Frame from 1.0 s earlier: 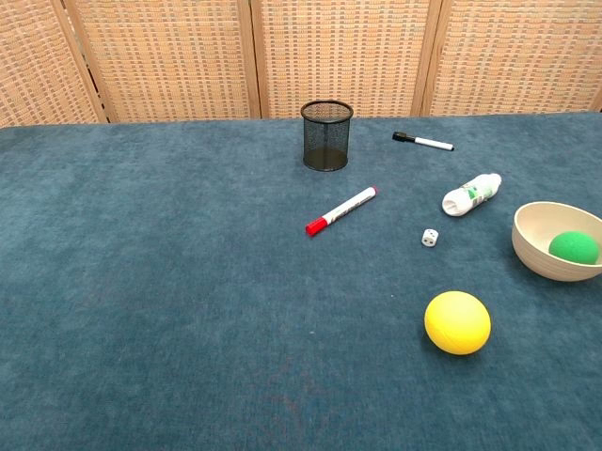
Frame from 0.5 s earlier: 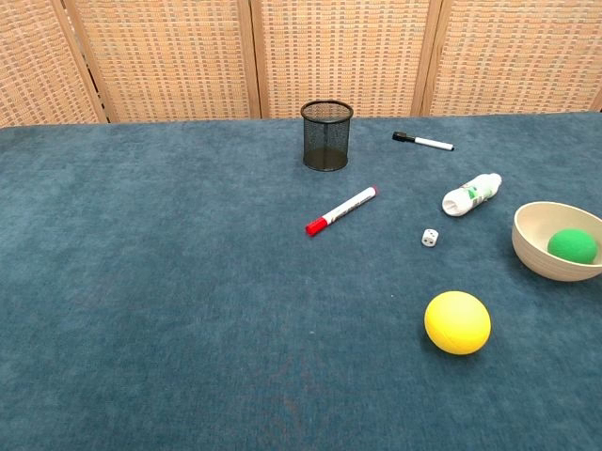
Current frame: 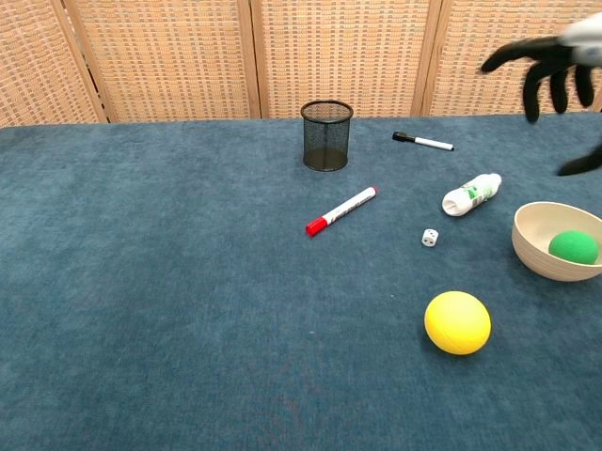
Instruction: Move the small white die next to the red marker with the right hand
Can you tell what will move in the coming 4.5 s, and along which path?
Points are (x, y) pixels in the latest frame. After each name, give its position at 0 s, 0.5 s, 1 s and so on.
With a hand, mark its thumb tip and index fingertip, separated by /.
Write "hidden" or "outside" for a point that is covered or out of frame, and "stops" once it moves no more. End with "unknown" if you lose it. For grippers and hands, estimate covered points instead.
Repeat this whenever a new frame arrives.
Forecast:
small white die: (430, 238) (430, 238) (430, 238) (430, 237) (429, 236) (431, 238) (417, 214) (401, 137) (389, 161) (359, 227)
red-capped marker: (341, 210) (341, 210) (341, 210) (341, 210) (341, 210) (341, 210) (341, 210) (341, 210) (339, 209) (331, 204)
five-fingered robot hand: (559, 172)/(483, 70) (445, 212)/(416, 182) (450, 236)/(434, 216) (438, 244)/(423, 226) (434, 245)/(421, 233) (435, 246)/(424, 233) (420, 224)/(411, 209) (410, 141)/(392, 117) (432, 122)/(385, 64) (451, 117)/(400, 50)

